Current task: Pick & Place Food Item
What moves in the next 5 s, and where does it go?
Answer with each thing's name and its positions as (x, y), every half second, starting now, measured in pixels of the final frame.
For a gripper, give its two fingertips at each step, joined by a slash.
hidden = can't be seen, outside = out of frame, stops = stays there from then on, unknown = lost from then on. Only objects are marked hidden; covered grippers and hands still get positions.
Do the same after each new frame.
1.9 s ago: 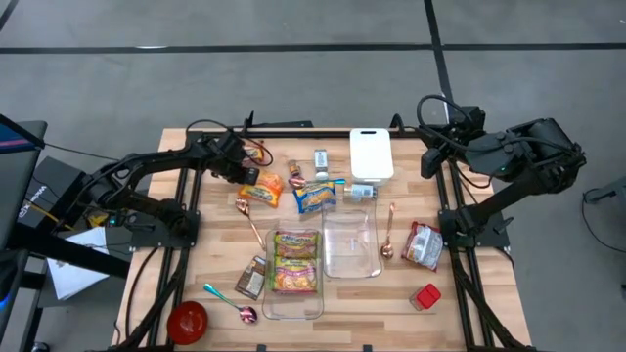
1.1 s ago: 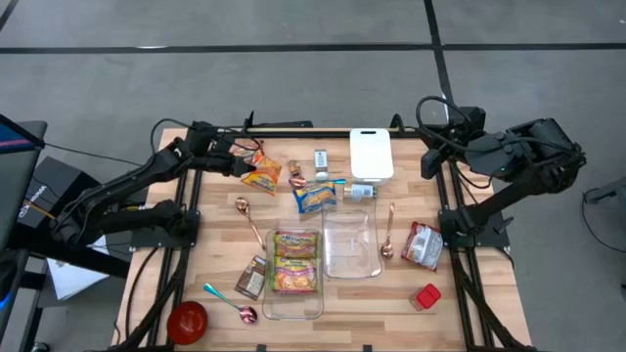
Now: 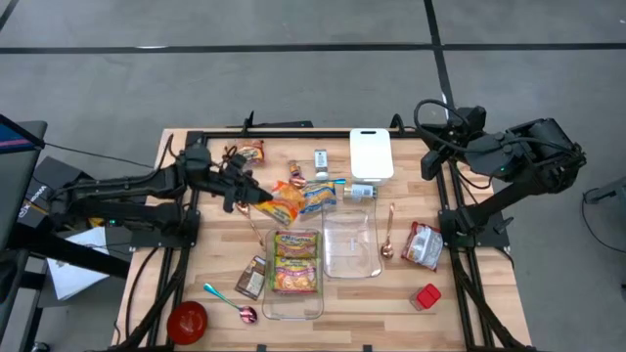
orange ramen packet: (280, 202) (284, 226) (288, 249) (291, 273) (293, 272) stops
robot's left gripper: (273, 198)/(273, 198) (274, 215)/(274, 215) (284, 239)/(284, 239) (287, 269)/(287, 269) (293, 278)/(293, 278) (293, 271)/(293, 271) (297, 264)/(297, 264) (294, 272)/(296, 272) (279, 256)/(281, 256) (265, 230)/(265, 230) (261, 197)/(263, 198)
robot's right gripper: (417, 129)/(421, 126) (418, 129)/(421, 126) (419, 130)/(422, 127) (419, 130)/(422, 127) (419, 132)/(422, 129) (421, 132)/(424, 129) (423, 132)/(426, 128) (427, 130)/(430, 127) (426, 129)/(429, 126) (428, 122)/(431, 119) (433, 111)/(436, 108)

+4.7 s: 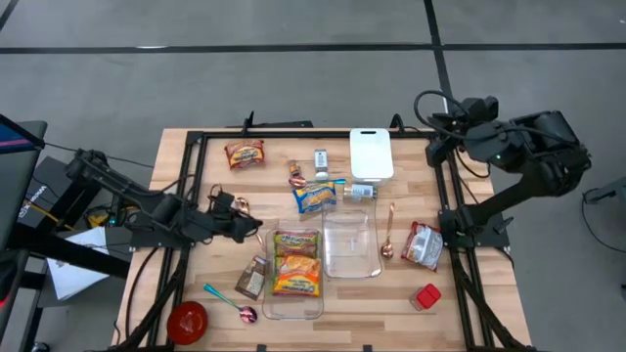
robot's left gripper: (262, 221)/(263, 221) (258, 178)/(262, 179) (253, 128)/(255, 133) (241, 141)/(246, 144) (226, 191)/(232, 193) (232, 204)/(238, 204) (236, 204)/(241, 204) (236, 204)/(241, 204) (240, 202)/(241, 202) stops
robot's right gripper: (429, 117)/(433, 115) (432, 106)/(436, 104) (412, 106)/(415, 103) (413, 108)/(416, 106) (412, 108)/(416, 106) (408, 115)/(411, 113) stops

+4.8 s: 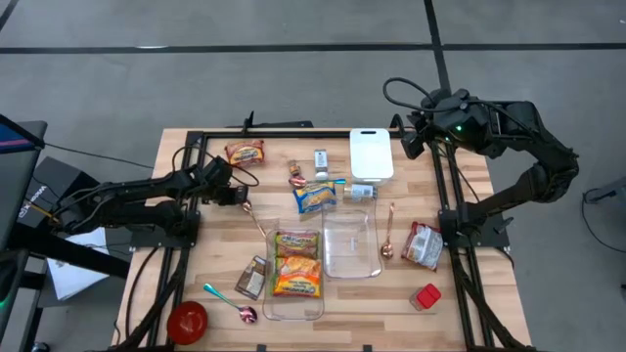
copper spoon: (253, 218) (258, 207) (263, 196) (270, 182) (277, 170) (292, 156) (312, 152) (333, 149) (350, 149) (352, 154) (353, 159)
robot's left gripper: (241, 202)/(241, 202) (245, 197)/(245, 197) (245, 183)/(245, 183) (251, 164)/(251, 164) (257, 151)/(257, 151) (268, 132)/(268, 132) (292, 118)/(292, 118) (321, 118)/(321, 118) (332, 117)/(332, 117) (337, 126)/(337, 126) (338, 128)/(338, 128)
robot's right gripper: (409, 116)/(412, 114) (409, 116)/(412, 114) (409, 116)/(412, 114) (406, 120)/(409, 117) (403, 124)/(406, 121) (400, 124)/(403, 121) (393, 126)/(396, 123) (382, 121)/(384, 117) (374, 127)/(382, 110) (348, 139)/(354, 122) (345, 136)/(351, 120)

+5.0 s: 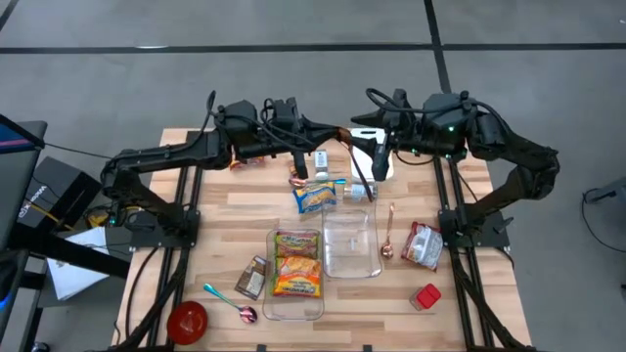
copper spoon: (353, 159) (353, 159) (353, 157) (353, 156) (354, 155) (354, 154) (355, 152) (357, 150) (364, 149) (372, 147) (377, 146)
robot's left gripper: (338, 128)/(338, 128) (338, 129)/(338, 129) (336, 126)/(336, 126) (335, 126)/(335, 126) (335, 124)/(335, 124) (335, 124)/(335, 124) (335, 124)/(335, 124) (335, 126)/(335, 127) (328, 115)/(333, 122) (325, 125)/(333, 135) (301, 138)/(306, 147)
robot's right gripper: (345, 136)/(351, 120) (337, 137)/(343, 123) (338, 136)/(343, 124) (340, 135)/(345, 122) (341, 133)/(346, 123) (342, 131)/(347, 122) (345, 126)/(346, 124) (345, 125)/(345, 125) (346, 123)/(346, 123) (351, 118)/(351, 118) (369, 123)/(369, 123)

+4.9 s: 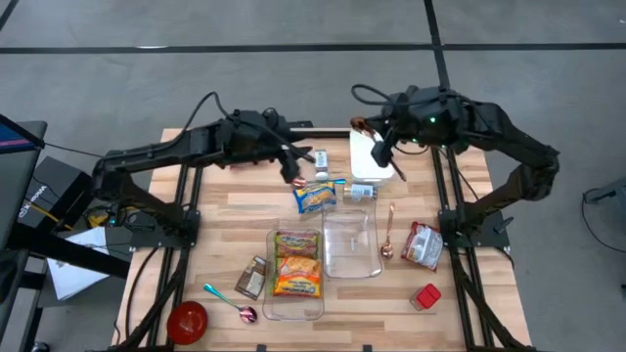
copper spoon: (378, 146) (373, 147) (369, 149) (369, 148) (373, 146) (372, 149) (371, 153) stops
robot's left gripper: (305, 137)/(311, 147) (291, 144)/(294, 152) (282, 157)/(285, 164) (280, 149)/(282, 154) (285, 145)/(287, 150) (288, 143)/(290, 148) (288, 143)/(290, 147) (288, 143)/(290, 148) (288, 143)/(290, 148) (288, 144)/(290, 148) (291, 160)/(293, 165)
robot's right gripper: (367, 120)/(367, 120) (367, 124)/(367, 124) (363, 125)/(363, 125) (365, 118)/(365, 118) (367, 123)/(367, 123) (366, 136)/(366, 136) (365, 134)/(365, 134) (364, 134)/(367, 132) (365, 125)/(369, 123) (375, 126)/(379, 124) (374, 154)/(378, 151)

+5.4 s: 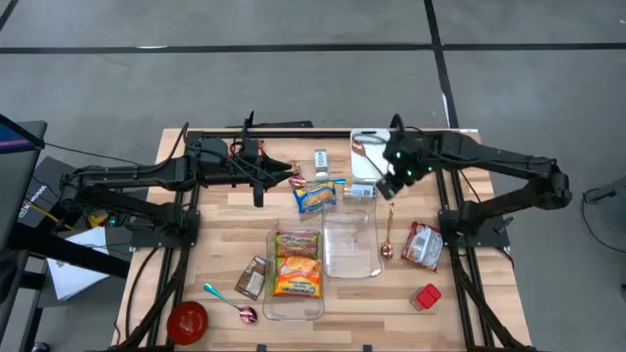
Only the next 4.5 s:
robot's left gripper: (292, 167)/(293, 173) (292, 157)/(293, 163) stops
robot's right gripper: (384, 186)/(389, 183) (409, 220)/(413, 215) (442, 268)/(441, 261) (450, 292)/(444, 272) (437, 298)/(427, 277) (434, 307)/(421, 287) (438, 306)/(424, 288) (435, 307)/(421, 289) (431, 304)/(421, 291) (433, 283)/(425, 270)

